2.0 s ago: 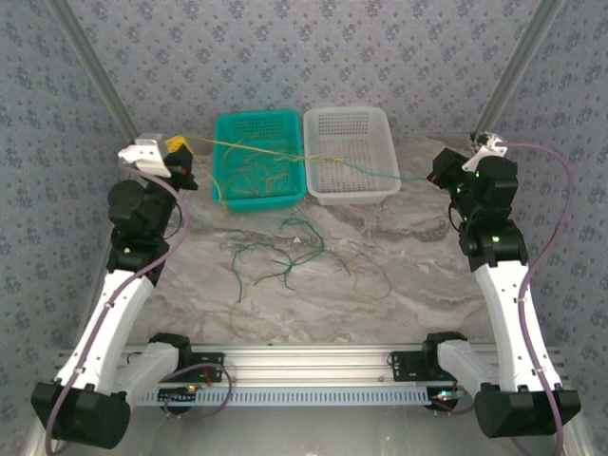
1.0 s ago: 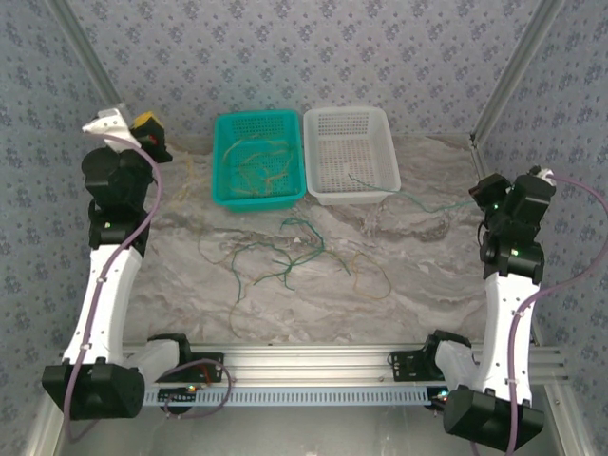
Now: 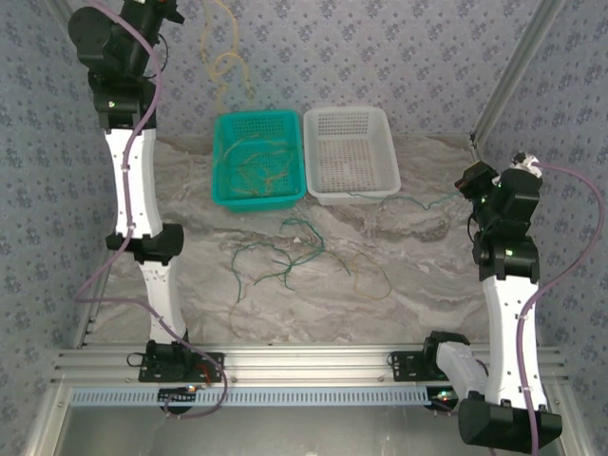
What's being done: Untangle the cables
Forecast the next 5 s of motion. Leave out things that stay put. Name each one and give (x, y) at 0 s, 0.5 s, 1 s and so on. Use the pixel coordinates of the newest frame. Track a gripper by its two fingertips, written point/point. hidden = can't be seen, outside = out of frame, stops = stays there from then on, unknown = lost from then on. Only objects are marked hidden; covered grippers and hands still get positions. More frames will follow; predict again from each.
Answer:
yellow cable: (224, 52) (250, 108) (256, 135) (257, 156) (258, 173) stops
green cable: (404, 199) (404, 199) (394, 193) (381, 187) (369, 176) (359, 150) (351, 141) (344, 155) (345, 161) (348, 161) (353, 156)
robot's left gripper: outside (224, 20)/(224, 20) (245, 127)/(246, 127) (245, 172)/(246, 172) (228, 146)/(255, 146) (202, 150)/(233, 147) (232, 220)/(262, 223) (230, 222)/(260, 224) (233, 225)/(263, 227) stops
robot's right gripper: (476, 166)/(477, 166) (477, 165)/(478, 166) (474, 165)/(475, 166) (462, 161)/(463, 161) (436, 128)/(437, 129) (418, 103)/(419, 104) (386, 89)/(387, 89) (362, 115)/(363, 115) (352, 147)/(353, 147) (345, 160)/(347, 160) (328, 151)/(352, 149)

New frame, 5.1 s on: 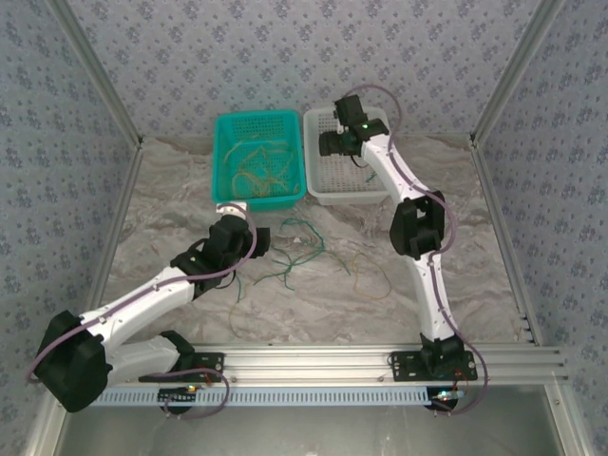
yellow cable: (353, 269) (353, 269) (353, 269) (353, 269) (352, 269) (339, 262) (322, 249) (323, 246) (320, 246) stops
green cable: (313, 263) (313, 263) (313, 263) (313, 263) (310, 259) (303, 243) (300, 221) (300, 211) (294, 212) stops
robot's left gripper: (231, 228)/(262, 229) (238, 231)/(269, 234) (250, 236)/(274, 239) (238, 237)/(264, 239) (238, 236)/(264, 237) (227, 229)/(254, 229) (220, 221)/(245, 225) (231, 220)/(253, 230) (247, 198)/(267, 212) (254, 195)/(269, 209) (269, 203)/(279, 217)
robot's right gripper: (327, 147)/(352, 146) (330, 161)/(356, 158) (331, 245)/(347, 240) (324, 253)/(337, 248) (330, 259)/(335, 256) (328, 240)/(329, 240) (331, 217)/(332, 217) (331, 215)/(331, 215) (322, 218)/(322, 217) stops

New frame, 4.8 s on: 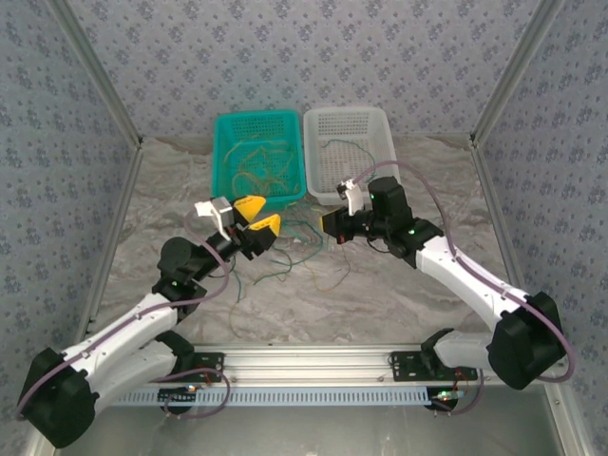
yellow cable: (318, 249) (316, 247) (316, 247) (314, 247) (314, 247) (313, 248) (303, 254) stops
green cable: (293, 215) (295, 210) (293, 210) (290, 212) (290, 212) (291, 214) (300, 224) (307, 226) stops
robot's left gripper: (264, 200)/(278, 215) (260, 201)/(275, 219) (237, 200)/(259, 221) (254, 194)/(273, 210) (250, 190)/(269, 206) (266, 192)/(266, 193) (296, 186)/(297, 187) (309, 190)/(309, 190) (310, 190)/(310, 191) (310, 189)/(310, 190) (301, 188)/(302, 188)
robot's right gripper: (319, 220)/(319, 220) (322, 218)/(322, 217) (320, 217)/(320, 217) (317, 220)/(317, 220) (316, 220)/(316, 220) (314, 222)/(315, 222) (308, 236)/(326, 217) (309, 258)/(329, 226) (292, 243)/(313, 214) (295, 222)/(307, 207) (338, 193)/(339, 192)

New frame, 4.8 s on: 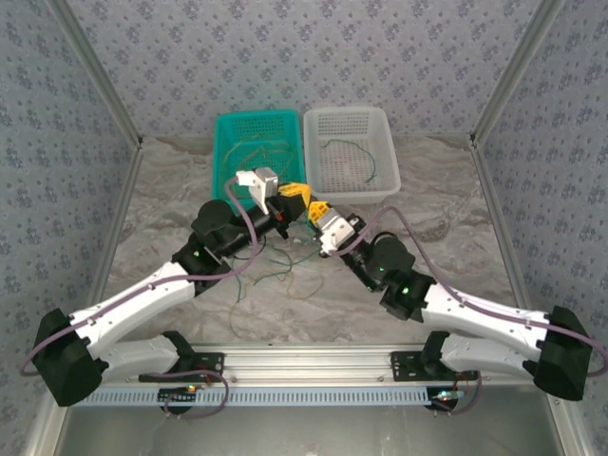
yellow cable: (305, 253) (305, 249) (306, 246) (307, 245) (309, 246) (290, 250) (265, 254) (240, 258) (256, 272) (263, 276) (266, 274)
green cable: (308, 226) (306, 227) (305, 228) (307, 229) (311, 231) (338, 223) (370, 214) (403, 204) (364, 156) (359, 159) (357, 165)
robot's left gripper: (308, 188)/(309, 188) (298, 189)/(298, 189) (298, 190)/(299, 191) (298, 191)/(299, 191) (297, 189)/(298, 189) (275, 190)/(276, 191) (216, 185)/(217, 185) (226, 170)/(227, 170) (231, 198)/(231, 199) (253, 200)/(253, 201) (267, 198)/(268, 198)
robot's right gripper: (312, 205)/(314, 203) (332, 206)/(349, 194) (299, 231)/(314, 212) (287, 225)/(301, 206) (296, 205)/(297, 203) (352, 169)/(354, 168) (428, 175)/(430, 175) (437, 167)/(439, 167) (392, 107)/(394, 108) (350, 124)/(379, 129) (327, 159)/(356, 148)

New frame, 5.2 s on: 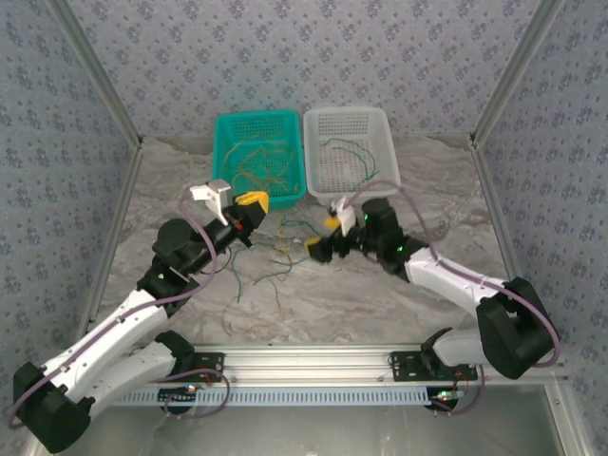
yellow cable: (267, 273) (267, 271) (258, 208) (250, 144) (255, 159) (259, 167) (263, 169) stops
robot's left gripper: (266, 194)/(266, 195) (263, 190)/(263, 191) (215, 196)/(215, 196) (227, 187)/(228, 188) (235, 180)/(235, 180) (239, 155)/(240, 155) (255, 164)/(256, 164) (237, 165)/(261, 163) (228, 206)/(253, 206) (264, 253)/(282, 260) (302, 249)/(317, 258)
robot's right gripper: (306, 241)/(325, 222) (280, 251)/(286, 239) (269, 189)/(269, 188) (249, 86)/(249, 86) (261, 114)/(263, 113) (277, 145)/(296, 141) (315, 162)/(343, 154) (346, 193)/(375, 188) (327, 226)/(351, 217) (330, 237)/(353, 231) (367, 226)/(394, 226)

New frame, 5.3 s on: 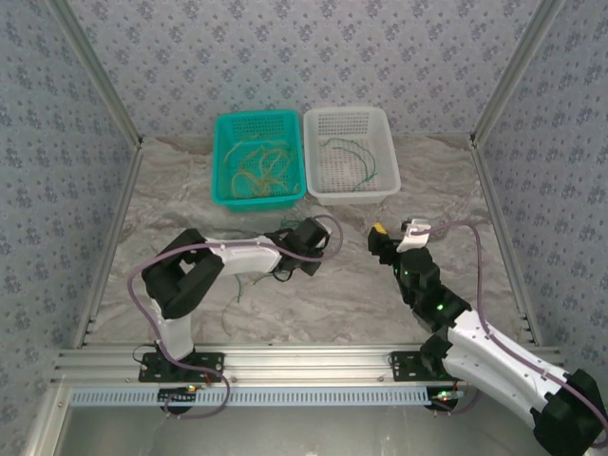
green cable: (301, 241) (287, 234) (277, 227) (279, 221) (275, 213) (284, 212) (295, 214) (302, 216) (310, 218) (308, 228) (302, 235)
green cable: (259, 265) (259, 272) (258, 278) (259, 284) (281, 303) (286, 307) stops
robot's left gripper: (310, 254)/(315, 257) (311, 226)/(312, 226) (285, 226)/(286, 227) (289, 228)/(289, 228) (279, 218)/(280, 219) (296, 236)/(296, 237) (303, 238)/(303, 239) (301, 244)/(301, 244) (292, 237)/(301, 249) (254, 216)/(270, 230) (270, 207)/(282, 217)
robot's right gripper: (378, 224)/(405, 226) (376, 225)/(403, 226) (349, 224)/(372, 218) (312, 244)/(330, 227) (313, 237)/(330, 218) (330, 183)/(345, 191) (300, 191)/(308, 204) (308, 190)/(308, 191) (315, 191)/(315, 191) (320, 209)/(320, 209) (311, 216)/(311, 216)

